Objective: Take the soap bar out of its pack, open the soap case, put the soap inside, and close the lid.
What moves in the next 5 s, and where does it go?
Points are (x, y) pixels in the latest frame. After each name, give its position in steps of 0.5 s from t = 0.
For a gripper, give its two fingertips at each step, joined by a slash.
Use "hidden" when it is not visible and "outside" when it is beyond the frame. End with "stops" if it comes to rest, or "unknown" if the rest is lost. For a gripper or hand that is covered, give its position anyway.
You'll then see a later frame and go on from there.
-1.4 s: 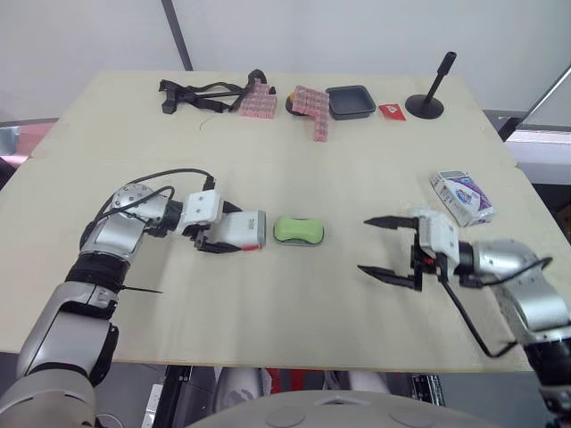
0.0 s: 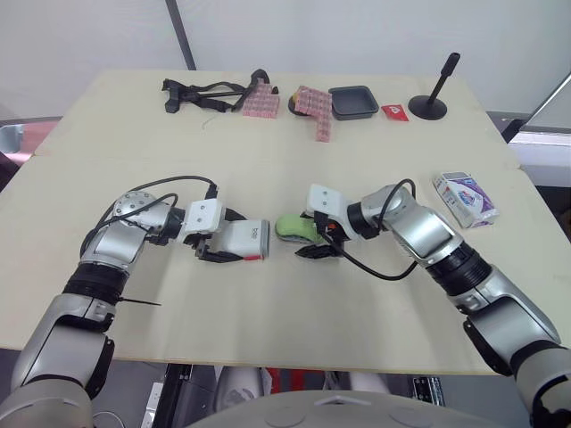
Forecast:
green soap bar: (300, 228) (299, 227) (299, 226) (298, 226) (299, 227) (301, 228) (300, 229) (295, 232) (290, 235) stops
grey soap case with red tab: (243, 240) (242, 240) (242, 240) (242, 240) (241, 240) (241, 240) (242, 240) (247, 239) (252, 239) (256, 238) (257, 238)
left gripper: (244, 258)/(247, 221) (244, 258)/(247, 221) (244, 258)/(247, 221) (244, 259)/(246, 221) (243, 259)/(246, 221) (243, 259)/(246, 221) (244, 259)/(246, 221) (249, 258)/(251, 221) (255, 258)/(257, 220) (259, 258)/(261, 219) (260, 258)/(261, 219)
right gripper: (294, 253)/(299, 217) (293, 248)/(298, 215) (292, 242)/(298, 213) (292, 238)/(297, 212) (294, 240)/(299, 214) (296, 241)/(300, 215) (297, 243)/(300, 217) (295, 247)/(297, 220) (292, 251)/(293, 222) (285, 254)/(288, 222) (293, 249)/(296, 211)

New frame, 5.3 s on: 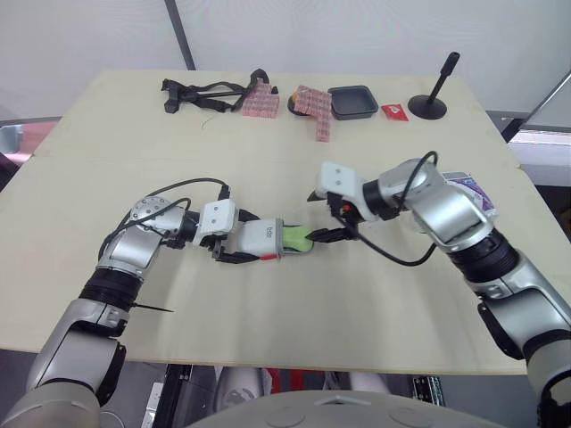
green soap bar: (289, 238) (286, 238) (283, 237) (281, 237) (279, 233) (282, 226) (301, 210) (304, 214) stops
grey soap case with red tab: (258, 239) (257, 239) (256, 238) (257, 237) (265, 234) (276, 227) (294, 211) (297, 216) stops
left gripper: (260, 258)/(261, 219) (259, 257)/(260, 219) (258, 257)/(259, 219) (258, 256)/(260, 219) (264, 255)/(266, 216) (275, 249)/(274, 209) (296, 232)/(292, 191) (300, 237)/(297, 195) stops
right gripper: (304, 237)/(307, 201) (305, 238)/(307, 213) (305, 240)/(307, 226) (309, 240)/(310, 235) (324, 237)/(324, 231) (335, 236)/(337, 228) (328, 236)/(339, 224) (309, 224)/(321, 215) (297, 227)/(310, 218) (295, 229)/(307, 219) (294, 230)/(304, 221)

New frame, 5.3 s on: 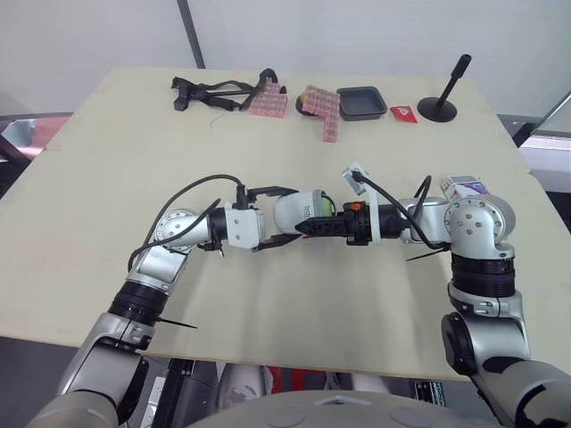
green soap bar: (307, 211) (307, 211) (308, 212) (328, 214) (335, 219) (334, 226) (333, 229) (332, 229) (326, 232) (327, 231) (325, 237)
grey soap case with red tab: (300, 213) (300, 213) (302, 214) (321, 217) (329, 221) (331, 228) (331, 231) (330, 231) (323, 235) (324, 234) (323, 239)
left gripper: (302, 235)/(299, 191) (302, 235)/(299, 191) (302, 235)/(298, 189) (287, 237)/(283, 196) (296, 241)/(292, 201) (320, 245)/(317, 205) (331, 248)/(328, 207) (333, 247)/(329, 207) (335, 249)/(331, 209) (335, 243)/(331, 214) (330, 249)/(326, 221)
right gripper: (294, 227)/(302, 221) (295, 227)/(303, 221) (297, 227)/(304, 222) (319, 232)/(326, 219) (330, 238)/(336, 220) (334, 243)/(339, 222) (335, 246)/(340, 223) (335, 247)/(339, 223) (333, 248)/(336, 224) (333, 248)/(336, 224) (330, 253)/(331, 217)

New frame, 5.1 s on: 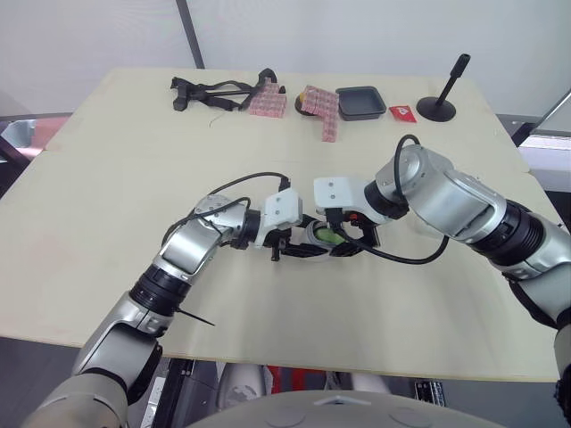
green soap bar: (325, 238) (315, 231) (310, 237) (311, 241) (315, 243) (315, 245) (315, 247) (315, 247) (315, 247) (316, 247) (318, 243)
grey soap case with red tab: (322, 241) (314, 234) (309, 240) (310, 244) (314, 246) (315, 248) (315, 250) (315, 251) (315, 251) (315, 251) (318, 246)
translucent white soap case lid: (434, 226) (434, 226) hidden hidden (434, 226) (434, 226) (434, 226) (434, 226) (434, 226) (434, 226) (401, 205)
left gripper: (328, 251)/(325, 223) (319, 245)/(312, 217) (313, 251)/(305, 221) (315, 255)/(308, 225) (318, 256)/(311, 227) (319, 258)/(312, 229) (319, 261)/(312, 231) (319, 261)/(312, 232) (319, 261)/(312, 232) (320, 261)/(313, 232) (322, 256)/(315, 228)
right gripper: (329, 254)/(330, 216) (323, 265)/(325, 215) (338, 264)/(338, 221) (373, 246)/(381, 209) (429, 227)/(439, 193) (440, 229)/(448, 196) (434, 238)/(439, 207) (429, 241)/(434, 210) (428, 241)/(434, 211) (431, 238)/(435, 213) (400, 216)/(401, 191)

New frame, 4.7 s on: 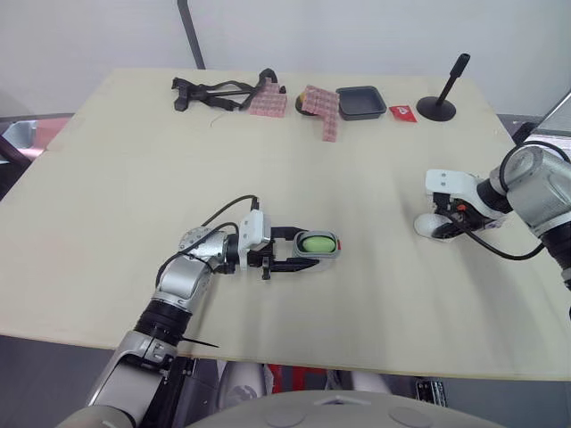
green soap bar: (316, 247) (320, 240) (321, 234) hidden hidden hidden hidden hidden hidden hidden hidden
grey soap case with red tab: (315, 251) (319, 243) (320, 237) (320, 237) (320, 237) (319, 237) (319, 237) (319, 238) (317, 237) stops
translucent white soap case lid: (434, 226) (379, 190) (340, 215) (327, 223) (323, 224) (321, 224) (321, 225) (321, 225) (318, 224) stops
left gripper: (320, 261)/(313, 232) (324, 253)/(317, 226) (327, 246)/(319, 220) (327, 246)/(319, 220) (326, 246)/(319, 220) (325, 246)/(318, 220) (325, 246)/(318, 220) (325, 246)/(318, 220) (323, 245)/(315, 219) stops
right gripper: (432, 236)/(435, 214) (378, 203)/(377, 176) (344, 229)/(341, 201) (331, 236)/(327, 209) (324, 237)/(322, 210) (321, 239)/(319, 208) (328, 247)/(323, 206) (353, 255)/(347, 215) (356, 236)/(352, 210) (359, 217)/(357, 205) (344, 200)/(343, 196)

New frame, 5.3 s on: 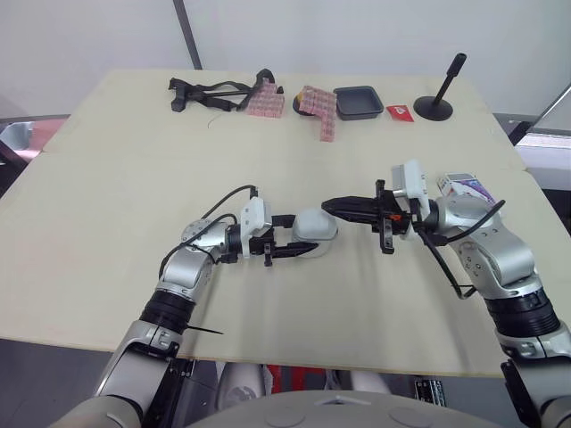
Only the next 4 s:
grey soap case with red tab: (313, 236) (313, 237) (313, 237) (312, 237) (313, 238) (309, 237) (299, 258) stops
translucent white soap case lid: (315, 223) (315, 224) (314, 224) (314, 225) (314, 225) (310, 216) (299, 228) stops
left gripper: (319, 244)/(311, 218) (319, 245)/(311, 219) (319, 245)/(311, 219) (319, 245)/(310, 220) (319, 245)/(310, 220) (316, 238)/(309, 218) (306, 249)/(302, 244) (306, 255)/(302, 249) (309, 259)/(302, 248)
right gripper: (322, 208)/(321, 204) (315, 214)/(314, 210) (313, 215)/(312, 212) (315, 215)/(315, 210) (323, 214)/(325, 204) (345, 250)/(347, 210) (353, 264)/(354, 216) stops

